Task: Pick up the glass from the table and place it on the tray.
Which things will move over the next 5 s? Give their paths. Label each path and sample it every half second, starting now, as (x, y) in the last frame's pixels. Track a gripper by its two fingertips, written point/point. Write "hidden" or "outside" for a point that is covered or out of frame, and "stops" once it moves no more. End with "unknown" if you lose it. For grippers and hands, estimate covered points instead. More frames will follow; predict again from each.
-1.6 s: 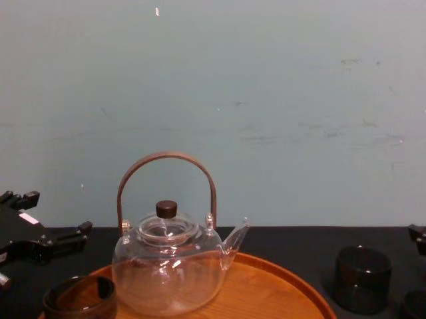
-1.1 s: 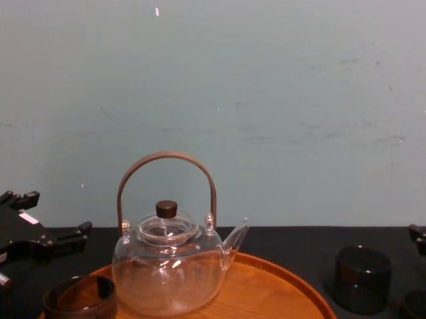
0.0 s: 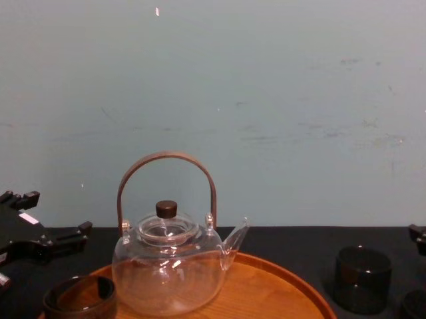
right gripper: (425, 203)/(411, 231) (425, 205)/(408, 234) (425, 208)/(406, 237) (425, 230)/(409, 260) (425, 254)/(405, 289) (425, 265)/(408, 300) (425, 276)/(412, 311) (425, 282)/(413, 318) outside outside outside

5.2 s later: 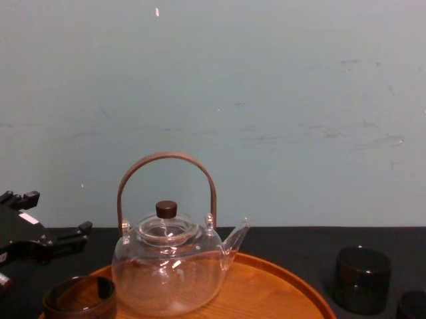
smoky glass cup: (416, 310) (415, 310) (414, 309) (384, 293) (323, 293) (270, 300) (252, 310) (245, 313) (238, 315) (235, 317) (234, 318)
right gripper: outside outside outside (389, 265)/(343, 298) (334, 269)/(289, 305) (280, 280)/(236, 318) (259, 300)/(216, 318) (251, 305)/(209, 318) (244, 310)/(202, 318) (241, 313)/(198, 318) (241, 314)/(196, 318)

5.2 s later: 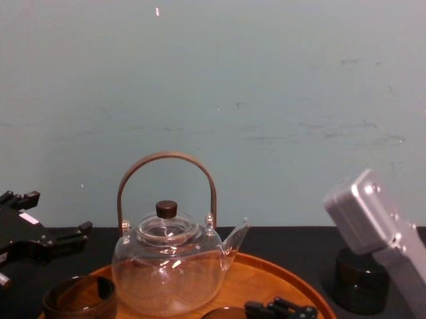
right gripper: (247, 310)/(200, 318) (284, 272)/(236, 318) (360, 272)/(317, 314) (380, 268)/(337, 303) (401, 263)/(356, 292) (414, 259)/(369, 280) (403, 251)/(361, 273) (391, 249)/(350, 270) (387, 249)/(346, 270) (382, 247)/(342, 268) (379, 247)/(340, 268)

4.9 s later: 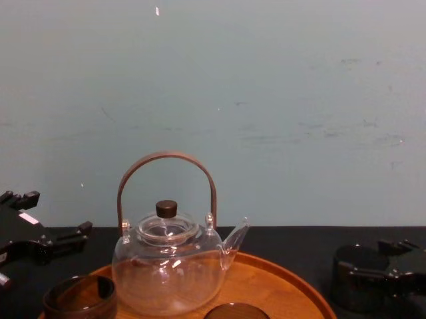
smoky glass cup: (359, 278) (358, 278) (358, 275) (358, 272) (354, 263) (325, 261) (296, 264) (276, 269) (264, 277) (263, 282) (264, 285)
right gripper: (379, 247)/(340, 268) (378, 247)/(341, 267) (378, 243)/(342, 263) (378, 240)/(342, 259) (373, 229)/(338, 250) (344, 223)/(310, 247) (313, 226)/(280, 251) (292, 230)/(259, 256) (280, 237)/(246, 265) (279, 241)/(245, 269) (284, 239)/(250, 269)

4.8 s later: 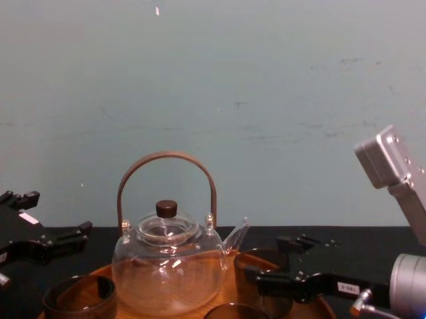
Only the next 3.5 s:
right gripper: (278, 244)/(245, 272) (293, 232)/(258, 263) (308, 221)/(270, 253) (331, 211)/(292, 244) (384, 208)/(350, 240) (425, 207)/(397, 237) stops

